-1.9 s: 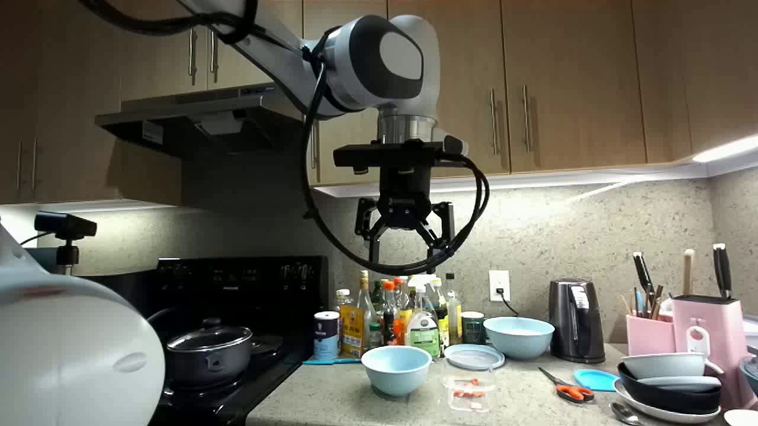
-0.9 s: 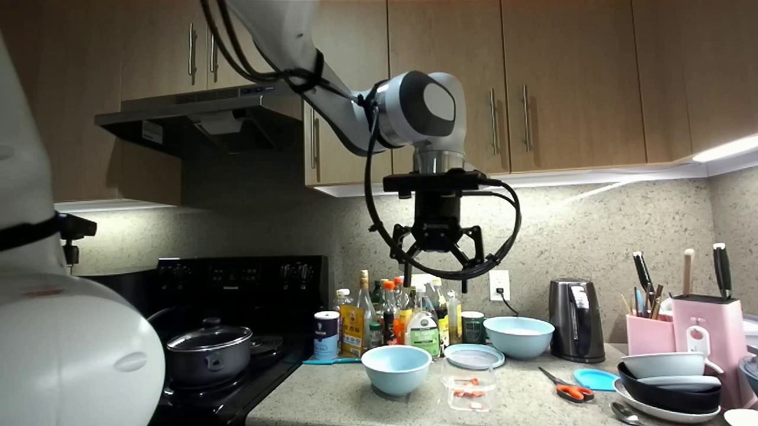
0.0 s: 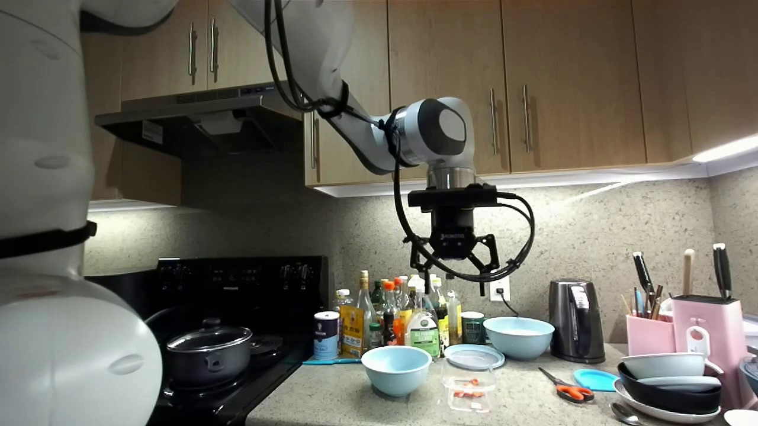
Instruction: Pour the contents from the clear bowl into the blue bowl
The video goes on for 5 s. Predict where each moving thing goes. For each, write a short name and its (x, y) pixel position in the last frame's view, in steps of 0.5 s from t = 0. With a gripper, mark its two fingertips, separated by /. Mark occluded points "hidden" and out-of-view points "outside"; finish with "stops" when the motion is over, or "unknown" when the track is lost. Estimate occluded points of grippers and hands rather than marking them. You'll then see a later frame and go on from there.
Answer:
clear plastic bowl: (469, 392) (469, 392) (469, 392) (469, 392) (469, 392) (469, 392) (472, 390) (476, 389) (480, 387) (471, 365) (463, 343)
small red food pieces: (468, 389) (468, 389) (468, 389) (468, 389) (468, 389) (468, 389) (471, 389) (475, 389) (478, 388) (471, 366) (463, 344)
gripper: (481, 296)/(431, 295) (488, 298)/(445, 303) (497, 316)/(456, 319) (506, 328)/(467, 332) (522, 355)/(484, 358) (511, 367)/(473, 369) (515, 384)/(478, 387) (513, 392)/(490, 393) (510, 389)/(505, 389) (491, 355)/(488, 355) (479, 335)/(477, 336)

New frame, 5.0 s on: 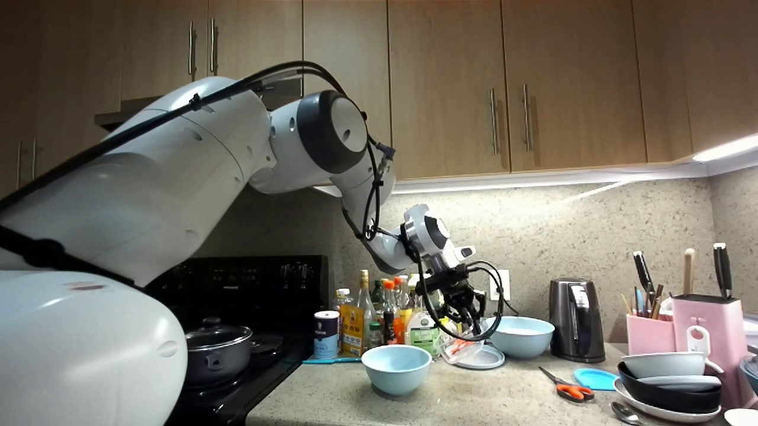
clear plastic bowl: (463, 343) (458, 336) (448, 336) (437, 339) (433, 340) (424, 330) (415, 319) stops
small red food pieces: (463, 344) (459, 338) (450, 338) (440, 341) (436, 342) (427, 334) (417, 324) stops
gripper: (479, 335)/(477, 336) (473, 325)/(470, 326) (459, 322)/(457, 324) (453, 325)/(451, 327) (446, 326)/(444, 328) (442, 308)/(441, 310) (416, 300)/(416, 302) (414, 302)/(413, 304) (412, 295)/(412, 298) (410, 301)/(410, 304) (409, 302)/(410, 305)

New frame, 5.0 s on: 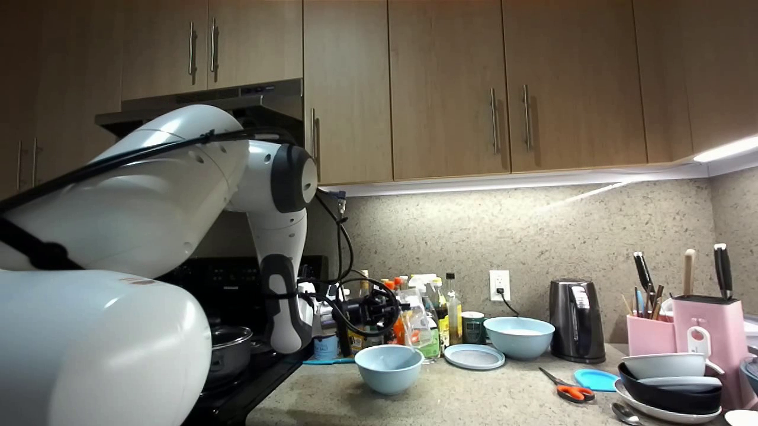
clear plastic bowl: (416, 324) (417, 325) (419, 323) (416, 324) (407, 324) (404, 324) (407, 315) (410, 321) (409, 325) (407, 327) (400, 315)
small red food pieces: (420, 329) (421, 330) (422, 329) (420, 329) (411, 326) (409, 325) (412, 316) (414, 322) (413, 327) (410, 330) (405, 318)
gripper: (409, 302)/(410, 305) (408, 309)/(408, 311) (413, 305)/(414, 308) (411, 307)/(411, 309) (402, 307)/(402, 309) (394, 308)/(395, 311) (396, 298)/(397, 300) (401, 301)/(402, 304) (401, 319)/(402, 322) (400, 314)/(401, 316) (393, 298)/(394, 300)

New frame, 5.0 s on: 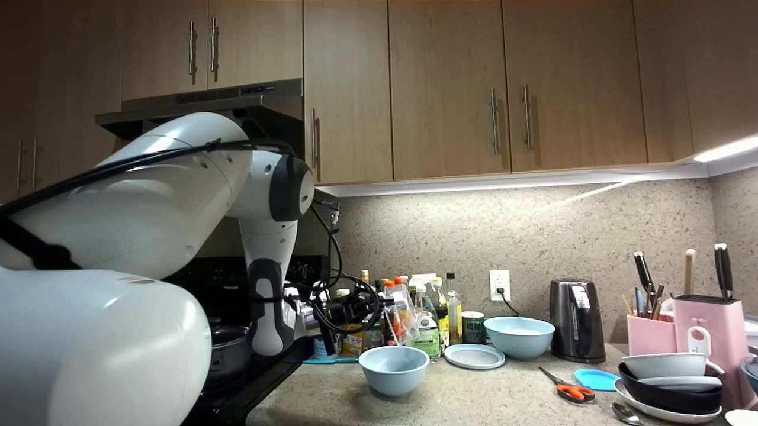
clear plastic bowl: (400, 315) (411, 323) (410, 335) (410, 330) (405, 314) (403, 300) (414, 301) (435, 310) (454, 316) (462, 327) (475, 337)
small red food pieces: (405, 318) (414, 329) (405, 346) (404, 350) hidden hidden hidden hidden hidden hidden hidden
gripper: (393, 298)/(394, 300) (411, 305)/(411, 307) (419, 322)/(417, 324) (420, 312)/(419, 314) (404, 300)/(405, 302) (392, 290)/(393, 291) (405, 296)/(405, 298) (433, 302)/(433, 304) (452, 313)/(452, 315) (467, 331)/(466, 333) (484, 346)/(482, 347)

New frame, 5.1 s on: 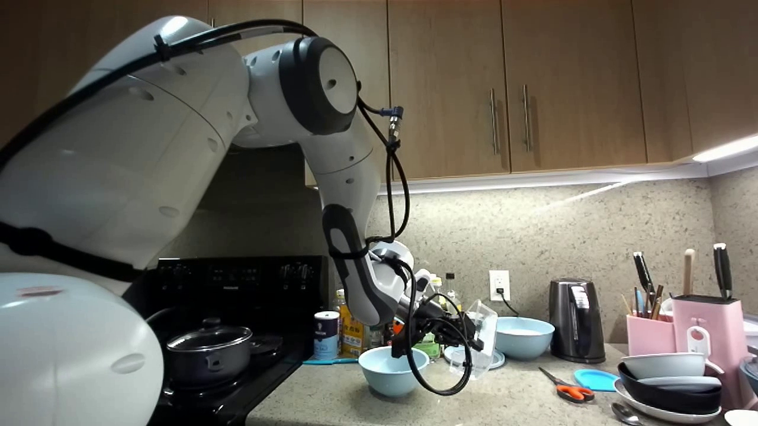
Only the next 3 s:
clear plastic bowl: (477, 338) (484, 352) (483, 370) (483, 377) stops
gripper: (483, 346)/(481, 347) (490, 363)/(488, 363) (496, 383)/(493, 383) (494, 388)/(492, 387) (502, 411)/(489, 408) (505, 375)/(480, 379) (480, 311)/(461, 323)

